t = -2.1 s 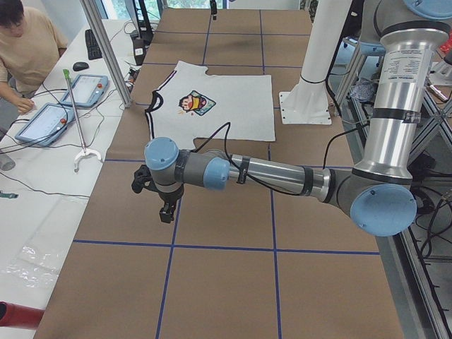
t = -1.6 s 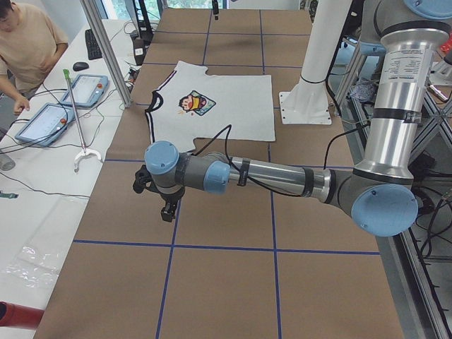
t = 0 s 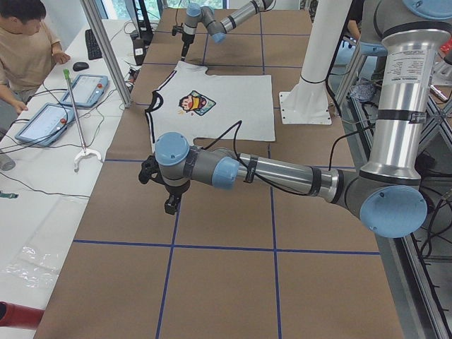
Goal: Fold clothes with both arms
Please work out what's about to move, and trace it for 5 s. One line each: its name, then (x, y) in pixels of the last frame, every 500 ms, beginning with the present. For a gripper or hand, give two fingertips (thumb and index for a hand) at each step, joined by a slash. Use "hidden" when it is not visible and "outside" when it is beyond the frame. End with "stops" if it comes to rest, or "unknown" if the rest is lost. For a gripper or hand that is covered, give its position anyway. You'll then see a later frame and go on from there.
hand on the left: (27, 107)/(21, 113) (22, 102)/(19, 109) (18, 97)/(17, 106) (35, 83)/(38, 86) (46, 75)/(52, 74) (44, 76)/(50, 77) (44, 76)/(50, 77) (44, 76)/(50, 77) (43, 76)/(49, 77) (42, 76)/(47, 76) (41, 79)/(46, 79)
hand on the right: (62, 60)/(70, 59) (61, 61)/(70, 60) (60, 61)/(70, 62) (60, 61)/(70, 62) (61, 61)/(71, 62) (61, 61)/(71, 62) (61, 61)/(71, 62) (61, 61)/(71, 62) (61, 61)/(71, 62) (61, 61)/(71, 62) (47, 42)/(52, 39)
robot's right gripper: (181, 63)/(184, 56) (175, 66)/(179, 62) (176, 65)/(177, 64) (177, 63)/(177, 63) (176, 62)/(178, 60) (176, 63)/(180, 58) (178, 63)/(179, 62) (177, 63)/(177, 62) (176, 70)/(176, 70) (174, 83)/(174, 83) (170, 83)/(170, 83)

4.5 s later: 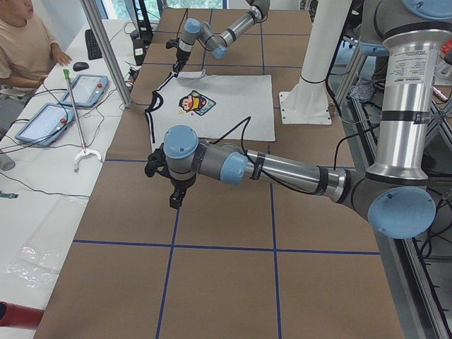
hand on the left: (42, 76)/(47, 76) (41, 79)/(46, 79) (40, 82)/(44, 83) stops
hand on the right: (61, 61)/(71, 62) (46, 41)/(51, 38) (33, 21)/(32, 13) (35, 24)/(34, 16) (35, 26)/(34, 18) (36, 26)/(35, 18) (37, 26)/(37, 17) stops
robot's left gripper: (179, 204)/(189, 182) (179, 204)/(189, 182) (178, 203)/(188, 181) (168, 184)/(181, 164) (168, 162)/(177, 144) (160, 153)/(166, 136) (148, 158)/(153, 144) (151, 159)/(154, 151) (153, 158)/(155, 152) stops
robot's right gripper: (174, 83)/(174, 83) (170, 83)/(170, 83) (168, 82)/(169, 81) (165, 78)/(171, 74) (176, 70)/(182, 67) (185, 63)/(190, 61) (191, 58)/(195, 56) stops

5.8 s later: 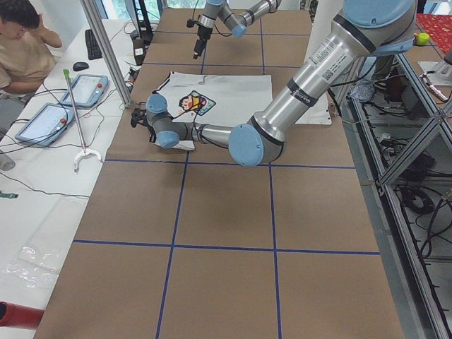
hand on the left: (38, 83)/(42, 85) (38, 83)/(42, 85) (38, 83)/(42, 84) (33, 49)/(39, 48) (30, 27)/(38, 24) (32, 28)/(40, 24) (34, 28)/(42, 25) (34, 29)/(41, 26) (34, 32)/(40, 28) (35, 49)/(41, 47) (36, 66)/(42, 65)
hand on the right: (37, 24)/(41, 15) (36, 23)/(39, 14) (34, 23)/(37, 14) (33, 27)/(31, 21) (32, 31)/(27, 27) (31, 31)/(24, 28) (30, 32)/(22, 30) (30, 33)/(23, 31) (30, 34)/(24, 31) (31, 31)/(27, 26) (31, 28)/(30, 20)
robot's left gripper: (155, 137)/(155, 137) (165, 118)/(165, 118) (162, 120)/(162, 120) (161, 117)/(162, 114) (177, 114)/(178, 97) (212, 107)/(211, 89) (217, 110)/(217, 93) (219, 113)/(218, 96) stops
robot's right gripper: (195, 60)/(199, 57) (195, 61)/(199, 58) (196, 62)/(199, 59) (196, 63)/(200, 60) (200, 68)/(204, 64) (223, 70)/(229, 64) (247, 70)/(254, 64) (257, 74)/(265, 68) (260, 76)/(267, 71) (261, 79)/(268, 73) (263, 79)/(270, 74)

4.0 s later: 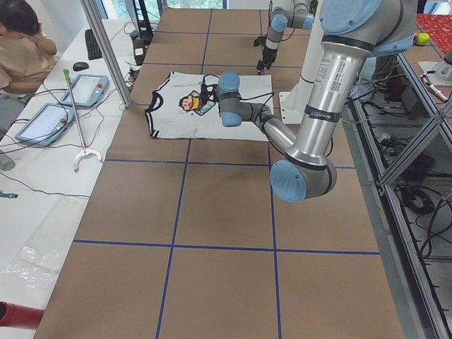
hand on the left: (34, 30)/(40, 27) (35, 48)/(41, 45) (36, 65)/(42, 64) (37, 82)/(42, 83) stops
hand on the right: (30, 35)/(23, 32) (31, 31)/(27, 26) (31, 28)/(30, 21) (31, 24)/(34, 15) (39, 37)/(43, 34) (45, 48)/(50, 50) (40, 44)/(42, 43) (34, 39)/(34, 37) (30, 36)/(27, 32) (32, 47)/(30, 48) (34, 59)/(32, 64)

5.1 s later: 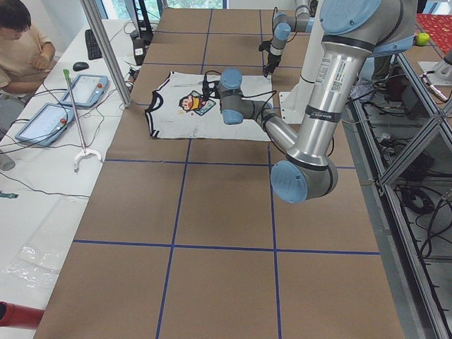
hand on the left: (37, 84)/(42, 85) (25, 71)/(31, 70) (13, 57)/(20, 55) (9, 52)/(16, 52) (9, 50)/(16, 52) (8, 49)/(16, 52) (8, 49)/(16, 52) (7, 48)/(16, 53) (5, 49)/(11, 55) (4, 47)/(10, 53) (3, 45)/(9, 51)
hand on the right: (35, 61)/(32, 67) (25, 57)/(23, 64) (15, 53)/(14, 61) (11, 51)/(11, 60) (8, 49)/(10, 59) (6, 48)/(10, 58) (6, 48)/(11, 58) (5, 47)/(11, 57) (3, 48)/(7, 58) (2, 46)/(5, 55) (2, 44)/(2, 52)
robot's left gripper: (221, 110)/(221, 92) (221, 109)/(220, 92) (221, 109)/(221, 92) (221, 109)/(221, 91) (230, 110)/(228, 93) (261, 121)/(255, 107) (278, 139)/(269, 126) (280, 144)/(271, 131) (279, 144)/(272, 133) (278, 144)/(272, 135) (275, 142)/(271, 137)

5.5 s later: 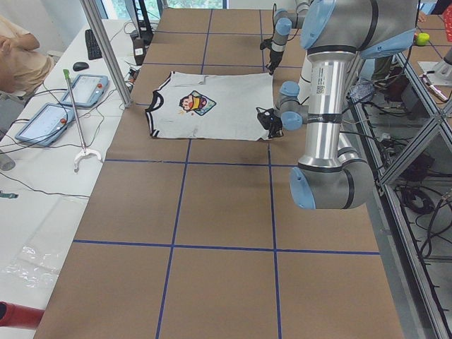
white cartoon-print T-shirt: (212, 107) (214, 104) (216, 102) (212, 102) (207, 104) (198, 103) (195, 104) (194, 105) stops
robot's left gripper: (269, 137)/(269, 137) (271, 113)/(270, 112) (277, 102)/(277, 102) (272, 99)/(272, 99) (237, 102)/(237, 102) (205, 110)/(205, 109) (187, 117)/(187, 116) (175, 121)/(175, 120) (170, 126)/(170, 126) (169, 129)/(169, 129) (168, 132)/(168, 129)
robot's right gripper: (271, 75)/(271, 75) (271, 72)/(271, 72) (276, 63)/(276, 63) (268, 59)/(268, 59) (243, 59)/(243, 59) (219, 53)/(220, 53) (200, 58)/(200, 58) (188, 66)/(188, 66) (184, 69)/(184, 69) stops

